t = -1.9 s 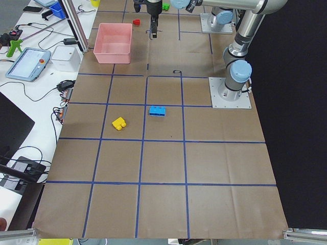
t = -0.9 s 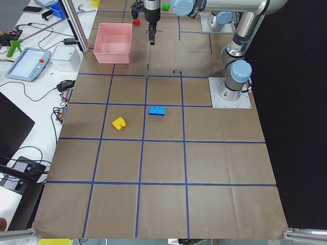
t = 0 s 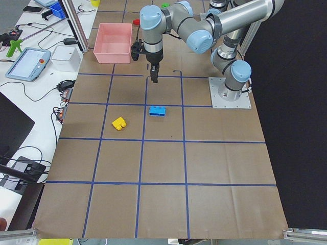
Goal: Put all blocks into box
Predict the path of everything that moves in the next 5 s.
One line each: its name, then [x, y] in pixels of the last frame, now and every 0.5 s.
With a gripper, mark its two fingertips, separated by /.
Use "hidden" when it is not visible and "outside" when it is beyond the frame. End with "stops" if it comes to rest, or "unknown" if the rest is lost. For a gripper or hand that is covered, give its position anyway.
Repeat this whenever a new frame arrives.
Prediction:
blue block: [157, 111] [157, 111] [157, 111] [157, 111] [157, 111] [157, 111] [158, 111] [159, 110] [158, 106] [151, 96] [139, 77]
robot's left gripper: [155, 82]/[157, 69] [154, 93]/[156, 80] [153, 101]/[154, 89] [155, 109]/[155, 96] [154, 113]/[154, 102] [154, 115]/[155, 103] [155, 114]/[155, 104] [157, 113]/[157, 104] [157, 111]/[158, 103] [150, 102]/[151, 93] [140, 80]/[141, 72]
robot's right gripper: outside outside outside [162, 3]/outside [163, 6]/[164, 0] [165, 8]/[166, 2] [166, 9]/[167, 4] [166, 8]/[166, 5] outside outside [134, 2]/outside

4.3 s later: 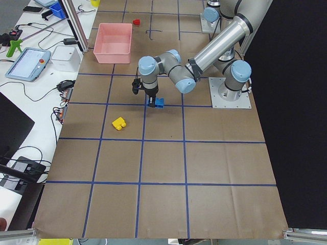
blue block: [155, 103] [143, 84] [130, 65] [120, 49] [115, 43] [111, 39] [114, 43] [118, 48] [120, 51] hidden hidden
robot's left gripper: [154, 107]/[154, 98] [144, 88]/[145, 79] [130, 66]/[131, 58] [116, 52]/[117, 44] [109, 45]/[110, 38] [111, 42]/[111, 36] [115, 43]/[114, 37] [114, 40]/[114, 31] [108, 39]/[108, 28] [98, 63]/[99, 50] [97, 91]/[97, 77]
robot's right gripper: outside outside [122, 18]/[122, 15] [116, 28]/[116, 24] [117, 22]/[117, 17] [127, 3]/outside [133, 8]/[133, 1] [135, 18]/[136, 11] [140, 26]/[140, 19] stops

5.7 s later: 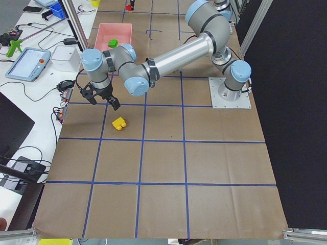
yellow block: [119, 124] [119, 124] [119, 124] [119, 124] [119, 124] [119, 124] [117, 122] [113, 120] [109, 117] [106, 90] [107, 62]
red block: [129, 8] [119, 24] [109, 41] [105, 49] [104, 50] [104, 51] [104, 51] [104, 51] [104, 51] hidden hidden
robot's left gripper: [116, 109]/[105, 99] [121, 114]/[110, 105] [119, 122]/[109, 113] [122, 124]/[112, 116] [124, 125]/[114, 116] [126, 127]/[116, 118] [125, 127]/[117, 119] [123, 126]/[117, 120] [114, 119]/[109, 112] [106, 93]/[103, 85] [107, 63]/[107, 56]
robot's right gripper: [133, 11]/[133, 8] [123, 22]/[123, 20] [112, 27]/[113, 25] [119, 25]/[120, 21] [129, 12]/[129, 6] [149, 1]/outside [161, 1]/outside stops

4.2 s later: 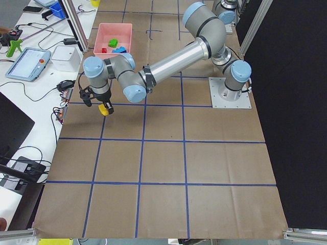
yellow block: [105, 109] [106, 81] [108, 53] hidden hidden hidden hidden hidden hidden hidden hidden
robot's left gripper: [111, 113]/[106, 105] [105, 83]/[104, 75] [109, 56]/[110, 50] [114, 47]/[114, 41] [114, 48]/[114, 43] [114, 44]/[114, 35] [118, 39]/[117, 30] [131, 40]/[132, 31] [146, 39]/[148, 29] [150, 36]/[152, 25] [151, 35]/[152, 25]

